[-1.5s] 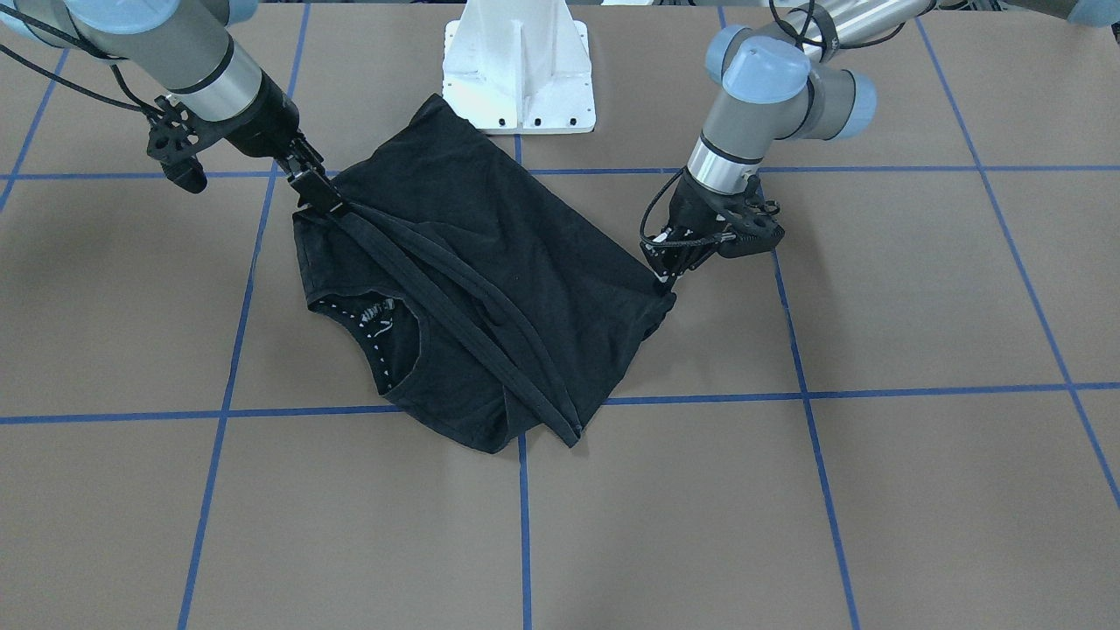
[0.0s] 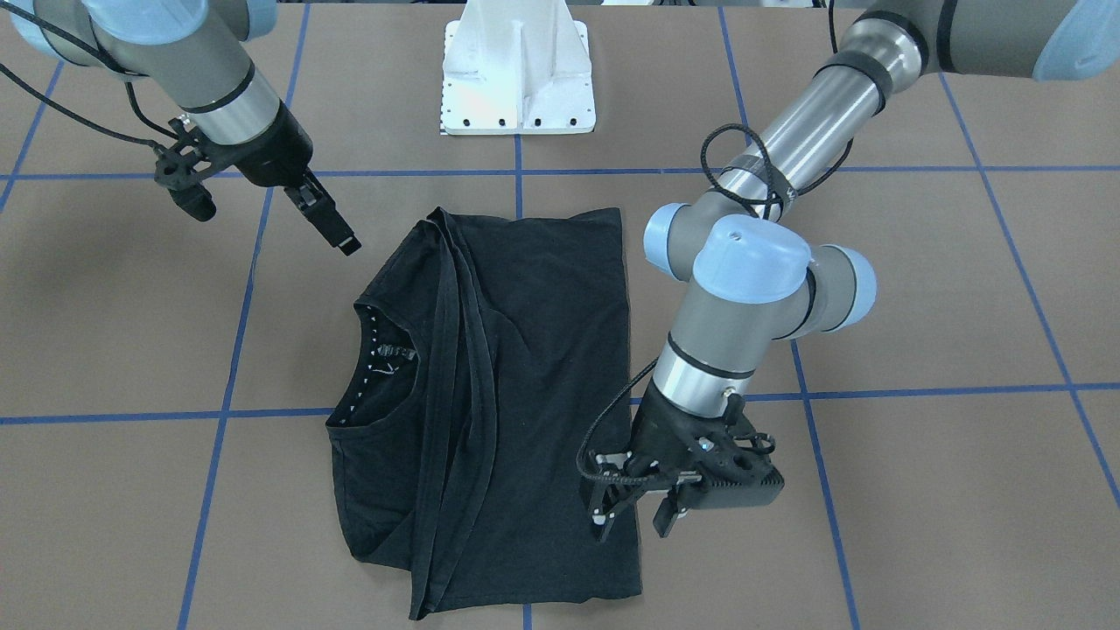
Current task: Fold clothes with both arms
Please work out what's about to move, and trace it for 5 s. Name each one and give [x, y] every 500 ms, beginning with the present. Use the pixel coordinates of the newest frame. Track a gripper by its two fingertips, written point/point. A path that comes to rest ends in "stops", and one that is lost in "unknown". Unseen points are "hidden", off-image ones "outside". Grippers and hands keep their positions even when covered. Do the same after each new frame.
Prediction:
robot's left gripper: [653, 537]/[603, 541] [765, 409]/[703, 404] [812, 336]/[756, 326] [829, 321]/[775, 312] [832, 320]/[777, 312] [831, 320]/[777, 312] [831, 319]/[777, 311] [831, 318]/[777, 310] [824, 312]/[771, 304] stops
robot's right gripper: [353, 248]/[323, 207] [425, 314]/[377, 283] [485, 354]/[425, 341] [499, 351]/[459, 354] [499, 366]/[466, 373] [495, 368]/[467, 375] [488, 371]/[467, 376] [472, 374]/[471, 375] [431, 344]/[430, 344] [403, 355]/[400, 355] [431, 350]/[377, 352]

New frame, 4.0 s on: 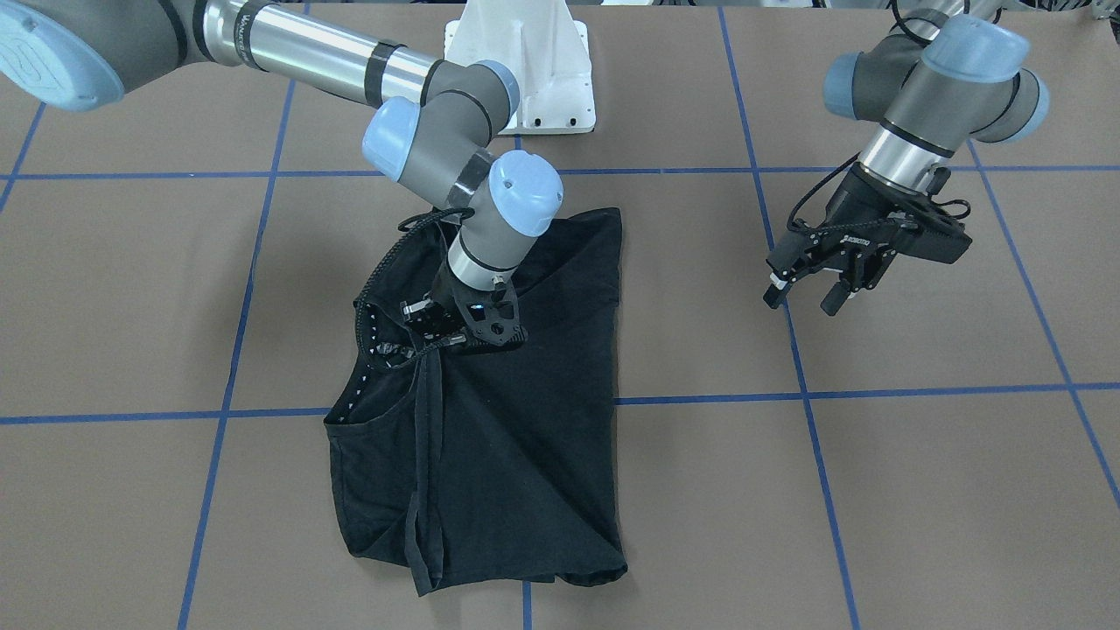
robot's right gripper: [432, 345]/[431, 345] [403, 354]/[401, 354] [429, 351]/[377, 353] [452, 287]/[389, 287] [458, 244]/[401, 235] [471, 246]/[421, 237] [446, 245]/[445, 245] [435, 230]/[434, 230] [411, 220]/[410, 220] [422, 222]/[394, 212] [439, 238]/[396, 209]

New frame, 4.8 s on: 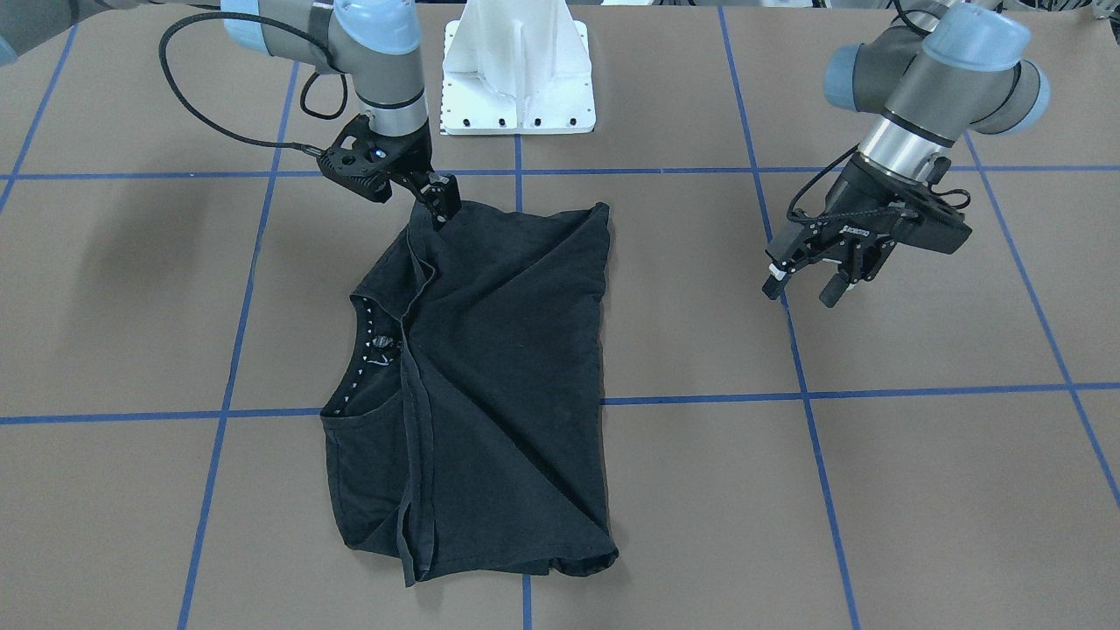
robot's left gripper: [823, 304]/[770, 295] [818, 299]/[766, 289] [815, 293]/[762, 282] [809, 283]/[757, 270] stops
robot's right gripper: [436, 227]/[389, 204] [439, 251]/[405, 217] [442, 254]/[405, 222] [444, 253]/[407, 221] [458, 281]/[405, 259] [455, 382]/[388, 366] [429, 523]/[357, 508] [421, 592]/[355, 579] [429, 576]/[376, 570] [423, 568]/[386, 565] [408, 565]/[402, 564]

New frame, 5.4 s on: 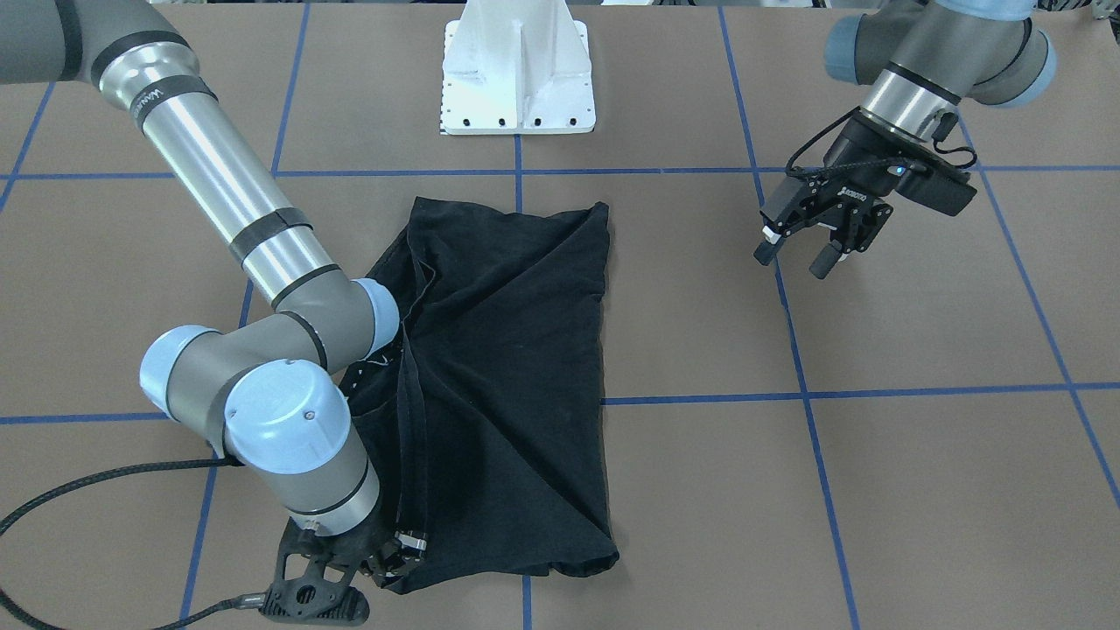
black T-shirt: [479, 396] [469, 401] [460, 406] [456, 410] stops
robot's left gripper: [813, 275]/[762, 261] [814, 275]/[763, 261] [814, 275]/[763, 261] [815, 275]/[763, 261] [813, 275]/[761, 261] [783, 271]/[732, 254] [751, 275]/[698, 257] [746, 284]/[693, 268] [744, 274]/[692, 256] [740, 261]/[689, 241] [744, 249]/[694, 228]
robot's right gripper: [387, 578]/[386, 578] [358, 582]/[357, 582] [330, 583]/[330, 583] [305, 593]/[281, 596] [358, 582]/[284, 587] [414, 527]/[348, 512] [366, 437]/[314, 412] [387, 394]/[332, 372] [399, 376]/[339, 359] [394, 344]/[328, 335] [393, 338]/[327, 332]

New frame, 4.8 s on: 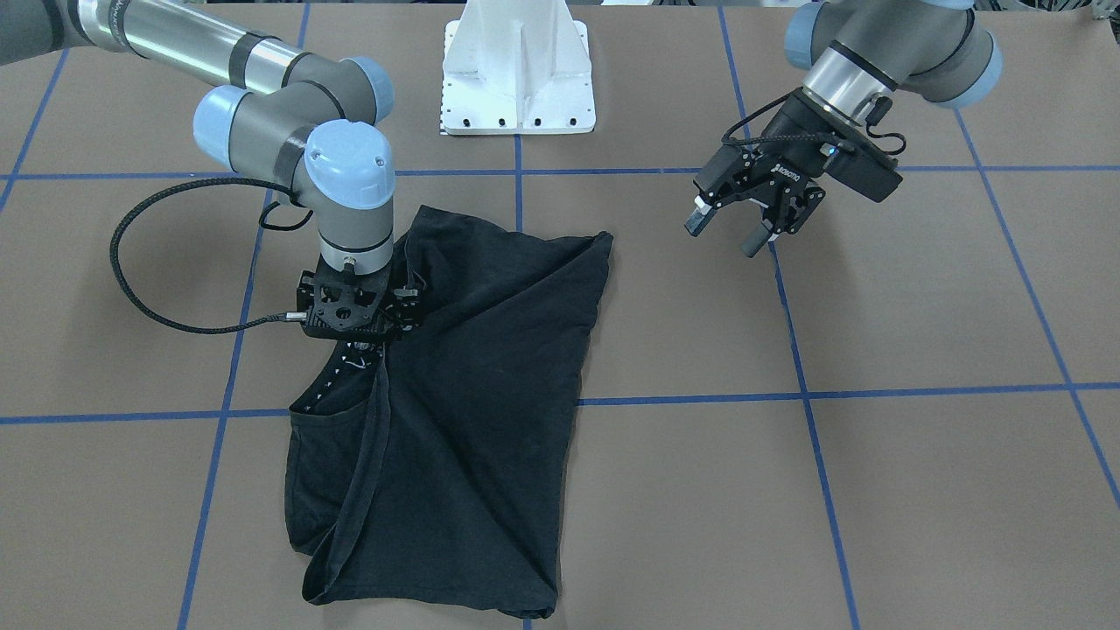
robot's left gripper: [743, 253]/[692, 232] [744, 243]/[694, 221] [745, 238]/[695, 216] [749, 235]/[698, 212] [753, 230]/[703, 207] [753, 230]/[704, 207] [753, 229]/[703, 206] [753, 227]/[703, 203] [748, 225]/[698, 202] [719, 227]/[664, 206] [712, 237]/[657, 221]
robot's right gripper: [397, 336]/[331, 329] [385, 344]/[319, 340] [362, 372]/[294, 369] [328, 415]/[256, 414] [329, 452]/[250, 453] [373, 493]/[296, 490] [335, 502]/[260, 500] [278, 491]/[199, 494] [280, 433]/[203, 422] [337, 341]/[287, 304] [406, 287]/[388, 243]

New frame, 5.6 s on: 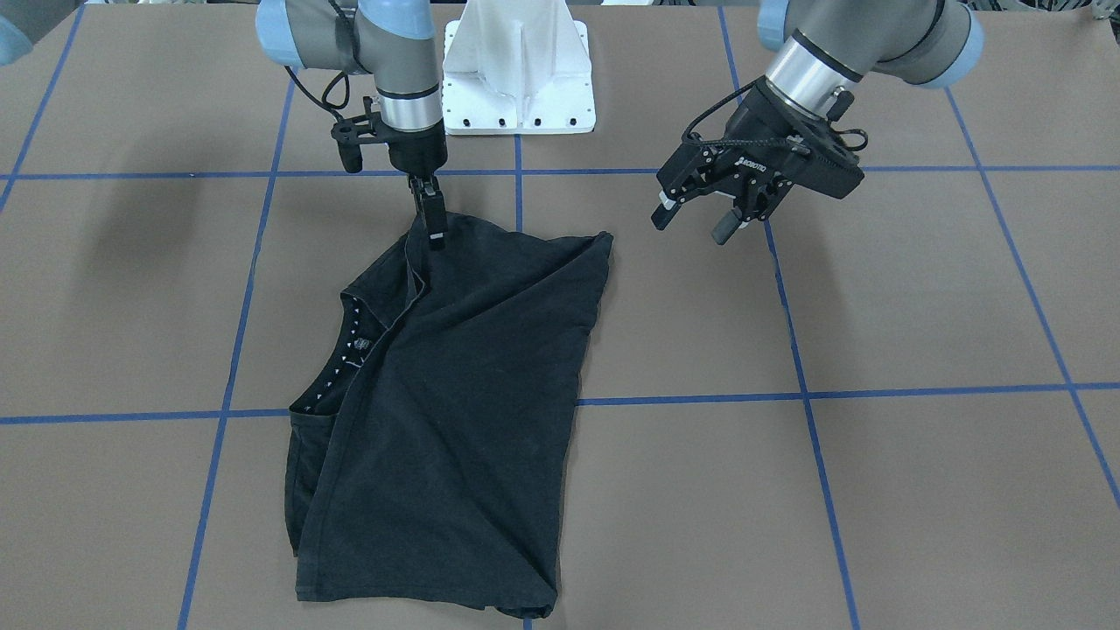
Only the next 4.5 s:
black T-shirt: [450, 415] [450, 415] [450, 415] [450, 415] [450, 415] [450, 415] [448, 412] [446, 409] [444, 405] [426, 383]
robot's right gripper: [436, 250]/[424, 219] [423, 244]/[406, 216] [415, 258]/[395, 230] [419, 262]/[399, 234] [419, 259]/[400, 233] [419, 258]/[402, 236] [418, 258]/[405, 240] [414, 249]/[413, 248] [404, 234]/[402, 233] [370, 220]/[369, 219]

